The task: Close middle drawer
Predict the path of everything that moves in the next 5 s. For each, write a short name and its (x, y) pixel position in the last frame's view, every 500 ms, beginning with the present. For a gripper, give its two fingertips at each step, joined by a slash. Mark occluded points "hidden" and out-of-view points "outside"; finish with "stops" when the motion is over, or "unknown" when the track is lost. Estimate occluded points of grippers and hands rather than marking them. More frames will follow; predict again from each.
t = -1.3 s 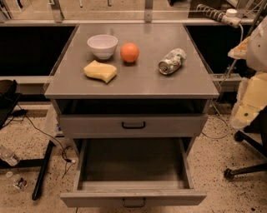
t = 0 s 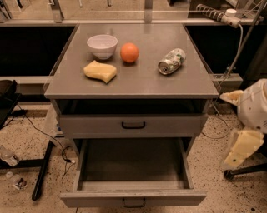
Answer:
robot gripper: (220, 97)/(224, 166) (215, 123)/(213, 180) (205, 154)/(203, 185) (201, 165)/(203, 174) (199, 167)/(201, 173) (195, 175)/(196, 180) (193, 178)/(195, 183) (193, 179)/(195, 185) (190, 183)/(192, 188) (185, 189)/(186, 194) (178, 197)/(178, 201)

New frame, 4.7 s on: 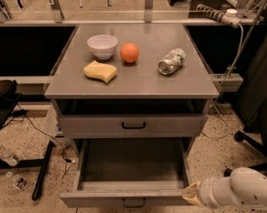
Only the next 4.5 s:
grey drawer with black handle: (133, 173) (133, 173) (133, 173) (133, 172) (133, 172) (133, 168) (133, 159) (133, 151) (133, 149) (133, 149)
robot gripper: (181, 192)/(182, 196) (177, 198)/(177, 202) (174, 201)/(174, 204) (174, 200)/(174, 204) (174, 200)/(174, 204) (174, 191)/(176, 211) (171, 181)/(170, 205) (167, 174)/(164, 190) (161, 163)/(159, 168) (163, 156)/(158, 175)

